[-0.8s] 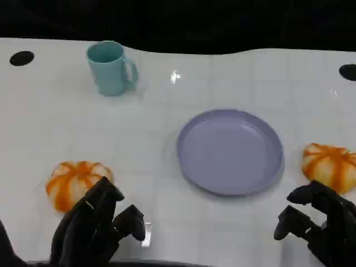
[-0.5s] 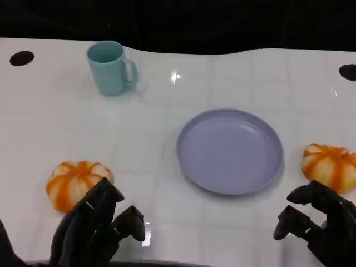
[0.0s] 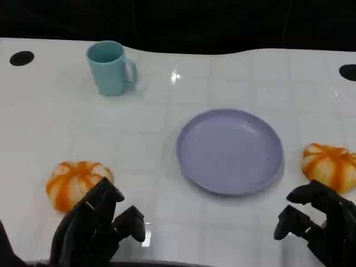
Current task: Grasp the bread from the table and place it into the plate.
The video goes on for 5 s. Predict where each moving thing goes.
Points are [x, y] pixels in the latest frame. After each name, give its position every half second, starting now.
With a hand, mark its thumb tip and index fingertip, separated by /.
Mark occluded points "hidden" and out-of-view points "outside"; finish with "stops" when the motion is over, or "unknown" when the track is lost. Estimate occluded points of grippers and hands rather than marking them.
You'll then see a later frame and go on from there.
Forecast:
orange-striped bread roll: [80, 186] [80, 186] [80, 186] [80, 186] [80, 186] [80, 186] [80, 186] [79, 186] [78, 181] [77, 168] [86, 154]
left robot hand: [140, 239]/[122, 199] [141, 223]/[128, 185] [131, 207]/[126, 149] [96, 210]/[106, 135] [85, 208]/[101, 140] [84, 205]/[101, 147] [86, 209]/[103, 153] [88, 210]/[104, 155] [91, 201]/[103, 158] [93, 186]/[98, 157] [103, 173]/[105, 149]
right robot hand: [277, 238]/[288, 199] [276, 238]/[288, 199] [274, 239]/[286, 200] [269, 242]/[280, 202] stops

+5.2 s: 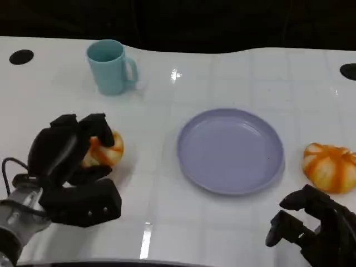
orange-striped bread roll: [93, 149] [132, 122] [176, 113] [193, 122] [209, 131] [226, 140] [222, 160] [221, 164] stops
left robot hand: [110, 169]/[111, 144] [146, 143]/[147, 116] [186, 131]/[191, 105] [201, 138]/[212, 109] [215, 145]/[233, 113] [229, 151]/[254, 117] [230, 149]/[252, 101] [207, 154]/[216, 111] [178, 162]/[172, 127] [156, 202]/[137, 167] [148, 231]/[128, 193]

